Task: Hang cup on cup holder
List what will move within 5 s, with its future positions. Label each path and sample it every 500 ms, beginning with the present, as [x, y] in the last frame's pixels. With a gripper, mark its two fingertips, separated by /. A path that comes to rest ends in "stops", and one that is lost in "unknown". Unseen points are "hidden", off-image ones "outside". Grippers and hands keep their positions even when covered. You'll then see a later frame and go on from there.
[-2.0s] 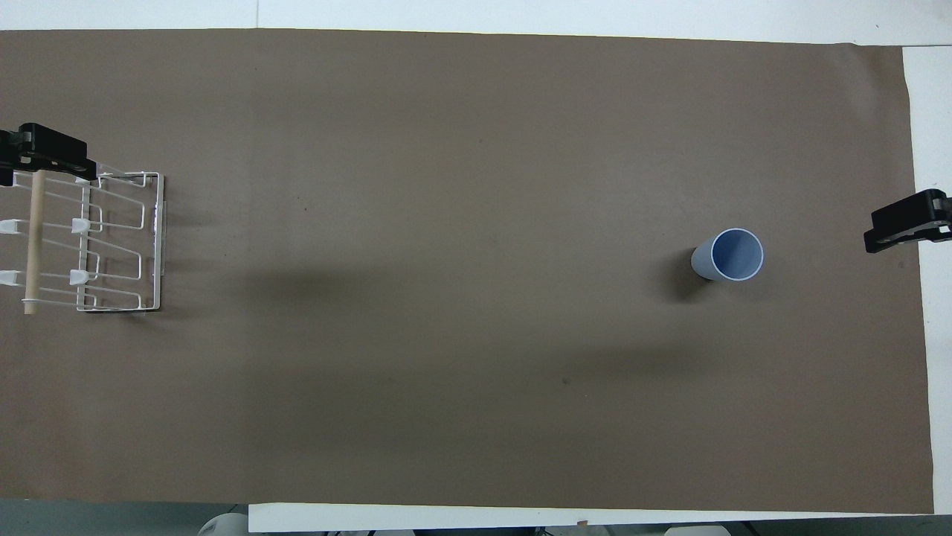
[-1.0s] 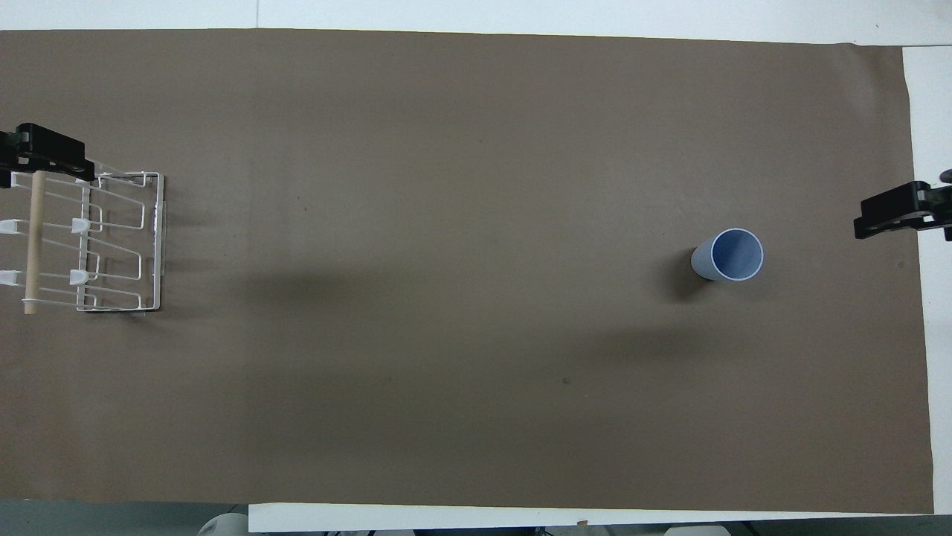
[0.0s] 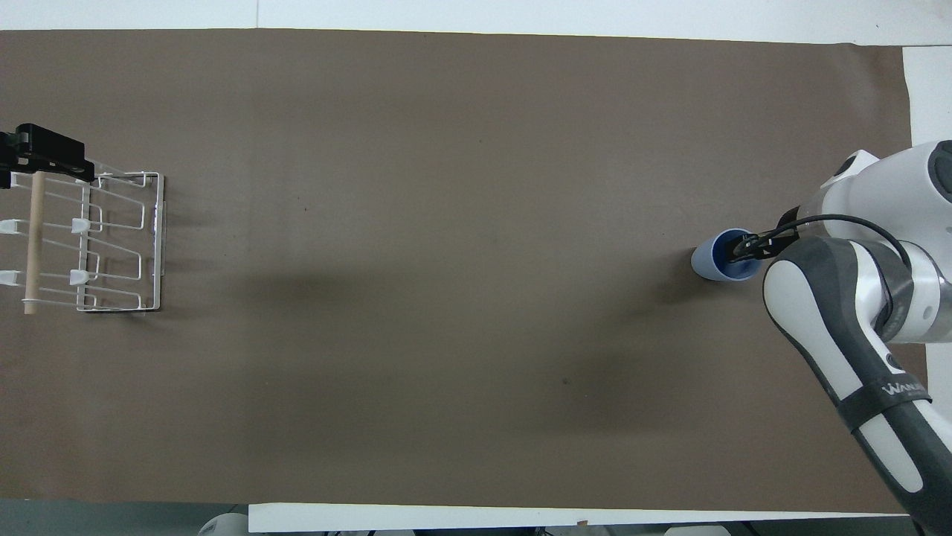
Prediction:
light blue cup: [727, 255] [727, 255] [726, 254] [686, 243] [614, 239] [519, 214] [456, 200] [415, 216] [413, 221] stops
robot's left gripper: [83, 171]/[5, 178] [83, 171]/[5, 178] [83, 171]/[5, 178] [82, 171]/[4, 178] [66, 184]/outside [144, 173]/[79, 215] [255, 136]/[232, 215] [328, 140]/[323, 225] [359, 166]/[352, 250] [384, 191]/[376, 274] [386, 195]/[382, 258]
robot's right gripper: [779, 249]/[730, 255] [757, 253]/[732, 256] [745, 255]/[742, 255] [719, 236]/[717, 236] [626, 250]/[624, 249] [536, 237]/[535, 235] [483, 230]/[482, 227] [440, 248]/[439, 245] stops

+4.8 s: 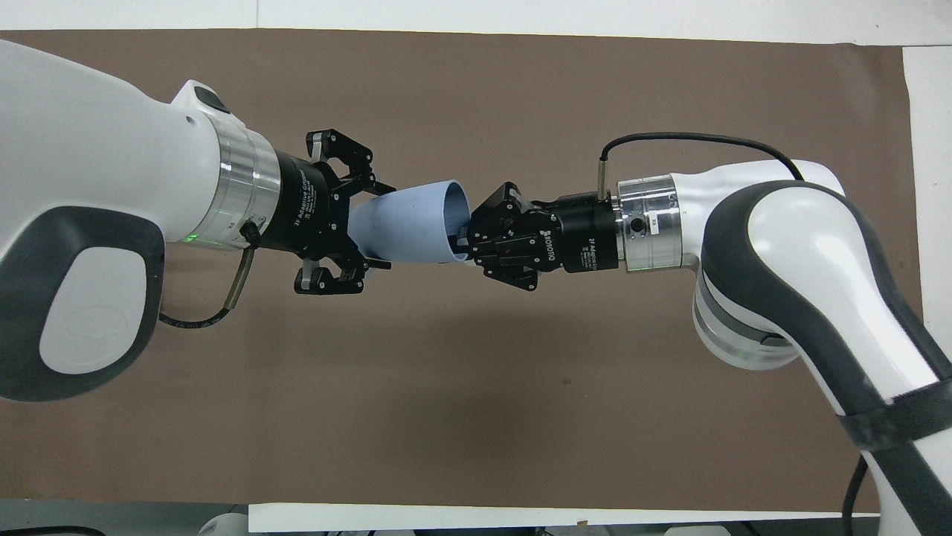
light blue cup: [411, 223] [411, 224] [416, 229] [420, 236] [313, 242] [133, 205] hidden hidden hidden hidden hidden
robot's left gripper: [385, 194]/[380, 262] [386, 195]/[382, 258] [386, 195]/[382, 258] [394, 207]/[390, 269] [298, 223]/[294, 279] [42, 167]/[47, 226] outside outside [20, 115]/[9, 165] [23, 126]/[13, 175] [36, 135]/[25, 183]
robot's right gripper: [439, 253]/[438, 250] [440, 253]/[439, 250] [441, 253]/[439, 249] [507, 252]/[482, 210] [651, 227]/[601, 201] [850, 210]/[773, 198] outside/[877, 225] [942, 237]/[852, 232] [931, 229]/[844, 224] [940, 230]/[851, 225] [941, 231]/[852, 226]

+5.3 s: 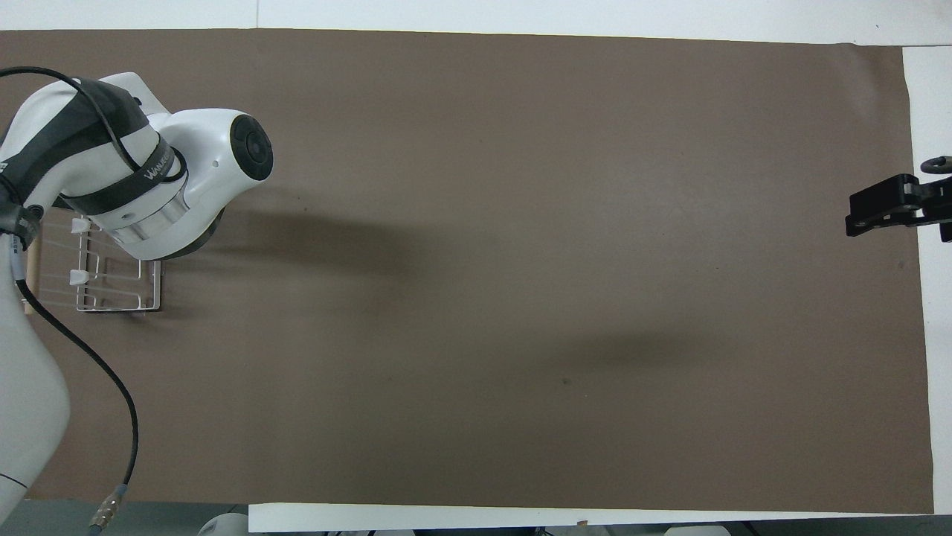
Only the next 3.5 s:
robot's left gripper: [46, 135]/[35, 182] [55, 133]/[43, 182] [74, 131]/[53, 190] [74, 117]/[31, 172] [137, 149]/[79, 194] [118, 165]/[43, 189] [75, 176]/outside [59, 182]/outside

